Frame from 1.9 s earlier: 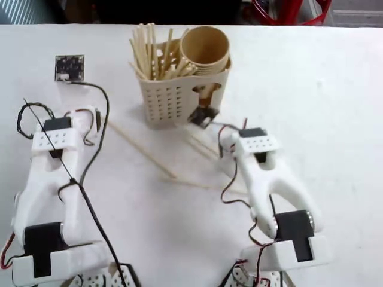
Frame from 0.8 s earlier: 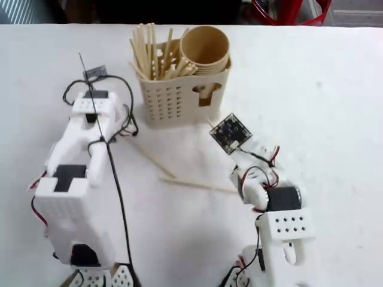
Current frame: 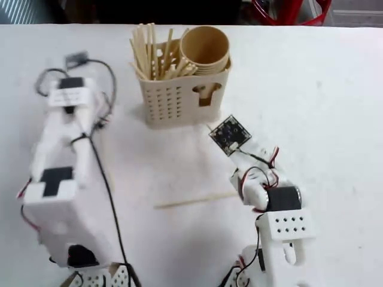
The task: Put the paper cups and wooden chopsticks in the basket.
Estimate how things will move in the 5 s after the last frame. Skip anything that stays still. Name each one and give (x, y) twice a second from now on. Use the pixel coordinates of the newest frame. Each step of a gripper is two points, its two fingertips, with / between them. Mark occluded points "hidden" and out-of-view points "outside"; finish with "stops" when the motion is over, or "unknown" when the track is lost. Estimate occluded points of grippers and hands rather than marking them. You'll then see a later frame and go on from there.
wooden chopstick: (107, 148) (72, 75) (119, 66) (157, 61) (157, 66) stops
wooden chopstick: (238, 160) (248, 144) (249, 144) (250, 143) (252, 143) (268, 124) (257, 67) (212, 32) (211, 53) (257, 111) (265, 143)
left gripper: (104, 121)/(99, 121) (68, 53)/(63, 54) (120, 39)/(115, 39) (161, 29)/(155, 27) (157, 29)/(143, 24) (90, 39)/(70, 39) (89, 98)/(72, 99) (100, 120)/(84, 121) (104, 125)/(88, 125) stops
right gripper: (238, 163)/(242, 160) (248, 149)/(253, 147) (249, 149)/(254, 147) (250, 149)/(255, 146) (251, 149)/(256, 146) (267, 132)/(272, 130) (255, 73)/(262, 71) (208, 28)/(215, 26) (216, 69)/(233, 62) (256, 127)/(274, 119) (261, 153)/(279, 146)

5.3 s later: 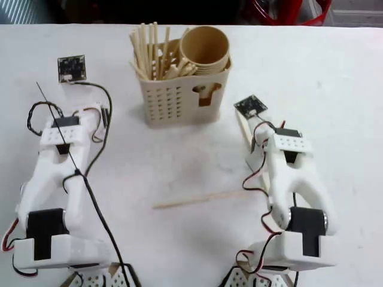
wooden chopstick: (253, 151) (251, 147) (251, 145) (254, 144) (257, 143) (231, 90) (205, 36) hidden hidden hidden hidden
stack of brown paper cups: (205, 54) (205, 54) (204, 52) (204, 48) (203, 43) stops
right gripper: (251, 160)/(269, 153) (249, 153)/(266, 146) (249, 147)/(263, 140) (251, 143)/(261, 139) (253, 139)/(258, 137) (226, 84)/(233, 82) (200, 29)/(208, 27) (177, 8)/(184, 6) (170, 21)/(186, 18) (179, 69)/(195, 62) (192, 135)/(200, 124)

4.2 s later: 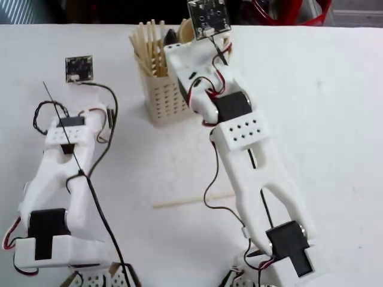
wooden chopstick: (208, 198) (208, 198) (208, 198) (208, 198) (208, 198) (208, 198) (209, 197) (231, 159) (233, 68) (202, 38) (163, 26)
right gripper: (171, 29)/(193, 25) (184, 95)/(197, 87) (197, 161)/(202, 148) (208, 215)/(206, 199) (210, 216)/(207, 200) (210, 208)/(207, 194) (207, 200)/(208, 193) (227, 160)/(231, 156) (229, 71)/(236, 69) (196, 34)/(203, 33) (155, 13)/(163, 11)

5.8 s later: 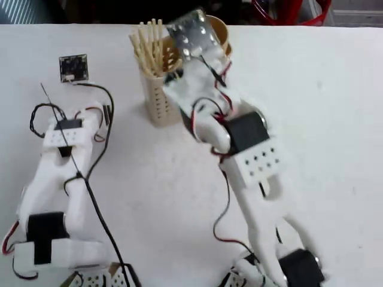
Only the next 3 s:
left gripper: (106, 124)/(90, 124) (102, 127)/(86, 128) (99, 133)/(84, 136) (104, 159)/(90, 162) (109, 186)/(96, 187) (110, 191)/(97, 193) (110, 191)/(97, 193)
right gripper: (168, 74)/(187, 63) (208, 128)/(224, 120) (249, 177)/(262, 172) (250, 188)/(263, 183) (251, 198)/(263, 194) stops

